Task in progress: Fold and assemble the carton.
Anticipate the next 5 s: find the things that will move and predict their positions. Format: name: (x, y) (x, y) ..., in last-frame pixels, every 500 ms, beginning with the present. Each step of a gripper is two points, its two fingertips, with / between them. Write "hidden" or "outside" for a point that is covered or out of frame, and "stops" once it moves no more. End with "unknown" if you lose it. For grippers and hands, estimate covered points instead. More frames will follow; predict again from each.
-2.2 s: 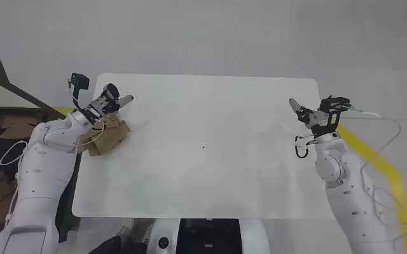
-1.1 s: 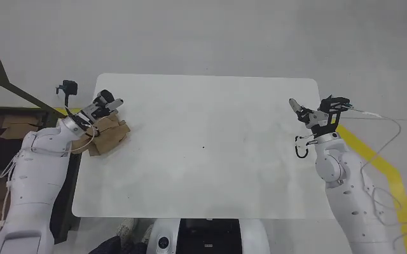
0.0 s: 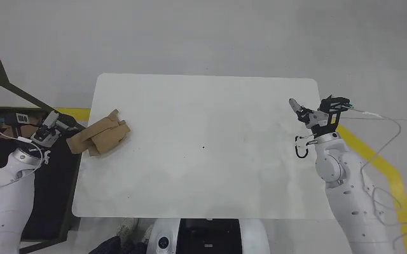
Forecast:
brown cardboard carton: (102, 135) (102, 135) (102, 135) (102, 135) (101, 135) (104, 123) (109, 107) (142, 112) (173, 120) (192, 130) (194, 131)
robot's left gripper: (71, 117)/(55, 112) (64, 118)/(50, 112) (58, 142)/(43, 131) (74, 148)/(70, 134) (75, 136)/(75, 134) (51, 115)/(51, 115) (76, 95)/(76, 95) (117, 90)/(117, 90) (152, 94)/(151, 94) (176, 104)/(176, 104) (176, 104)/(176, 104)

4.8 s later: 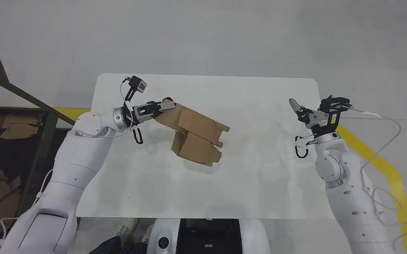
brown cardboard carton: (194, 131) (194, 131) (194, 131) (195, 131) (198, 134) (201, 143) (204, 150) (207, 149) (205, 150) (201, 152) (205, 141)
robot's left gripper: (176, 104)/(176, 104) (176, 104)/(176, 104) (176, 104)/(176, 104) (176, 104)/(176, 104) (181, 104)/(181, 104) (186, 110)/(186, 110) (196, 114)/(196, 114) (202, 113)/(202, 113) (204, 113)/(204, 113) (200, 115)/(200, 115) (195, 104)/(192, 98)
robot's right gripper: (289, 100)/(325, 96) (289, 100)/(325, 96) (289, 100)/(325, 96) (288, 100)/(324, 96) (261, 120)/(282, 105) (251, 138)/(254, 125) (234, 144)/(233, 134) (230, 149)/(226, 139) (221, 150)/(215, 146) (214, 149)/(211, 149) (215, 146)/(214, 146)

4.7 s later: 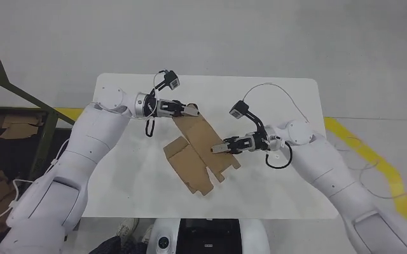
brown cardboard carton: (199, 153) (209, 133) (216, 121) (221, 116) (223, 115) (219, 121) (216, 127) (214, 141) (212, 145) (210, 151) (212, 145)
robot's left gripper: (200, 113)/(200, 113) (187, 99)/(175, 87) (183, 109)/(167, 96) (196, 116)/(189, 108) (209, 118)/(210, 116) (210, 115)/(211, 115) (199, 128)/(199, 128) (199, 142)/(199, 142) (198, 146)/(198, 146) (197, 150)/(197, 150) (195, 142)/(196, 143)
robot's right gripper: (211, 151)/(211, 151) (220, 138)/(219, 139) (230, 118)/(230, 118) (234, 116)/(234, 117) (231, 119)/(231, 119) (234, 118)/(232, 120) (245, 128)/(238, 126) (238, 138)/(230, 134) (243, 129)/(235, 128) (229, 146)/(228, 141) (228, 144)/(228, 144)

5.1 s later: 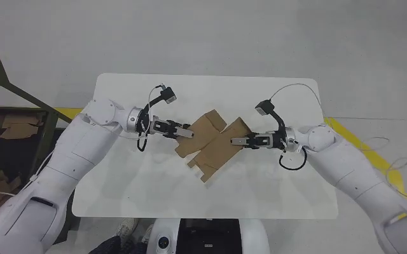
brown cardboard carton: (212, 144) (226, 128) (221, 124) (222, 123) (219, 124) (216, 125) (212, 128) (212, 127) (211, 128) stops
robot's left gripper: (193, 135)/(193, 135) (181, 118)/(170, 113) (185, 120)/(181, 116) (184, 119)/(182, 116) (185, 119)/(183, 114) (185, 116)/(179, 111) (182, 114)/(180, 108) (186, 117)/(181, 112) (188, 116)/(185, 111) (188, 116)/(186, 111) (192, 115)/(193, 112)
robot's right gripper: (231, 141)/(231, 141) (243, 131)/(243, 131) (235, 131)/(235, 131) (235, 130)/(235, 130) (228, 131)/(228, 131) (229, 132)/(229, 133) (228, 135)/(228, 135) (228, 132)/(228, 132) (224, 135)/(224, 135) stops

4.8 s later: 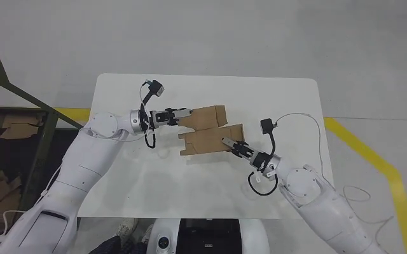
brown cardboard carton: (209, 131) (210, 130) (211, 129) (212, 128) (209, 132) (207, 135) (205, 138) (207, 142) stops
robot's left gripper: (189, 116)/(190, 112) (192, 114)/(194, 112) (194, 116)/(196, 115) (196, 117)/(196, 117) (192, 116)/(192, 116) (194, 127)/(194, 127) (197, 130)/(197, 130) (200, 133)/(200, 133) (199, 133)/(199, 133) (198, 133)/(198, 133) (197, 134)/(191, 129)
robot's right gripper: (222, 139)/(222, 139) (223, 138)/(223, 138) (224, 137)/(225, 137) (225, 136)/(225, 136) (245, 124)/(247, 131) (239, 133)/(238, 133) (223, 140)/(223, 138) (217, 140)/(218, 138) (215, 137)/(214, 138) stops

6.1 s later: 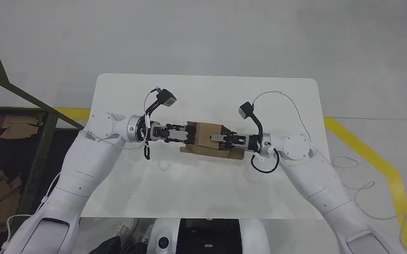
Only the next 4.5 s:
brown cardboard carton: (212, 141) (211, 143) (210, 144) (211, 144) (212, 144) (209, 149) (206, 153) (205, 153) (209, 143) (212, 132)
robot's left gripper: (196, 135)/(187, 136) (199, 137)/(189, 139) (205, 132)/(202, 132) (197, 123)/(193, 124) (193, 126)/(190, 126) (195, 126)/(193, 127) (196, 126)/(193, 127) (195, 124)/(192, 125) (195, 129)/(191, 130) (195, 130)/(189, 132)
robot's right gripper: (210, 137)/(210, 137) (211, 136)/(211, 137) (209, 139)/(209, 139) (214, 135)/(214, 135) (213, 138)/(213, 138) (209, 149)/(209, 149) (205, 152)/(205, 153) (207, 144)/(207, 144) (209, 132)/(209, 133) (216, 121)/(216, 121)

